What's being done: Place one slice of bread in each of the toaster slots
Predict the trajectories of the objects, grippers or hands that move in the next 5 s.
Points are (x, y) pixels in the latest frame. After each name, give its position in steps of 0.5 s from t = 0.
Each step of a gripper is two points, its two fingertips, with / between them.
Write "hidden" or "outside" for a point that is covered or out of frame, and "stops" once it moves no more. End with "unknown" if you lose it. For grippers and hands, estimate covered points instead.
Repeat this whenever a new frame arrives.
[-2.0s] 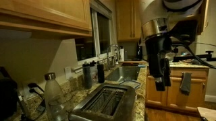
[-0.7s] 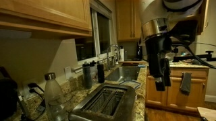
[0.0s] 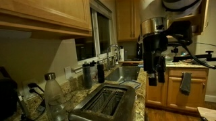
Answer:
gripper: (161, 82)/(154, 85) (158, 76)/(148, 79) (154, 71)/(143, 74) (153, 72)/(142, 76) (151, 76)/(140, 79) (145, 78)/(135, 81) (138, 79)/(128, 82) (135, 84)/(126, 89) (135, 87)/(125, 92) (135, 86)/(126, 91) (133, 87)/(125, 93)

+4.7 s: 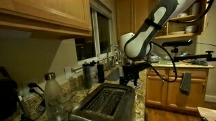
slice of bread: hidden hidden hidden hidden hidden hidden hidden hidden (120, 84) (117, 79) (113, 73)
gripper: (135, 86)/(126, 91) (132, 88)/(123, 93) (128, 87)/(119, 93) (129, 89)/(119, 94) (127, 91)/(121, 95) (125, 93)/(123, 94) (122, 91)/(120, 91) (119, 87)/(117, 87) (116, 80)/(114, 80) (112, 74)/(111, 74) (108, 66)/(107, 66)

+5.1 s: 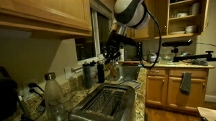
slice of bread: (112, 71) (106, 71) (100, 71) (98, 72) (100, 76) (102, 81) (103, 88) (103, 91) (102, 97) (102, 101) (102, 101)
gripper: (108, 65)/(106, 65) (102, 61)/(100, 60) (96, 61)/(94, 60) (94, 64)/(92, 63) (95, 65)/(92, 64) (98, 71)/(96, 70) (98, 77)/(96, 76) (98, 79)/(96, 79) (101, 80)/(94, 78) (105, 79)/(89, 75) (111, 73)/(94, 69)

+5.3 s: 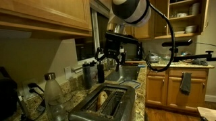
gripper: (116, 71)/(100, 69) (123, 70)/(109, 71) (132, 68)/(122, 70) (140, 70)/(133, 73) (142, 71)/(135, 74) (138, 71)/(131, 74) (137, 75)/(131, 79) (137, 78)/(133, 82) (136, 79)/(134, 83) (136, 79)/(133, 83) (135, 80)/(132, 84)

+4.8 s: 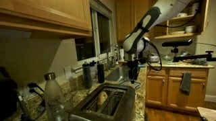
gripper: (136, 79)/(133, 83) (133, 82)/(130, 86) (132, 84)/(129, 88) (131, 83)/(127, 87) (130, 85)/(127, 89) (129, 86)/(127, 89) (129, 86)/(126, 90) (127, 86)/(122, 90) (125, 84)/(119, 89) (128, 82)/(121, 86) (130, 84)/(122, 89)

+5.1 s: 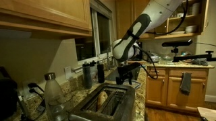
slice of bread: hidden hidden hidden hidden hidden hidden (123, 85) (122, 83) (119, 81) (116, 75) (114, 73)
gripper: (130, 84)/(123, 89) (133, 86)/(125, 91) (133, 87)/(126, 92) (132, 89)/(128, 92) (130, 89)/(128, 90) (129, 89)/(127, 90) (125, 84)/(124, 85) (122, 79)/(121, 80) (119, 77)/(118, 77) (116, 71)/(115, 72) (112, 69)/(111, 69)

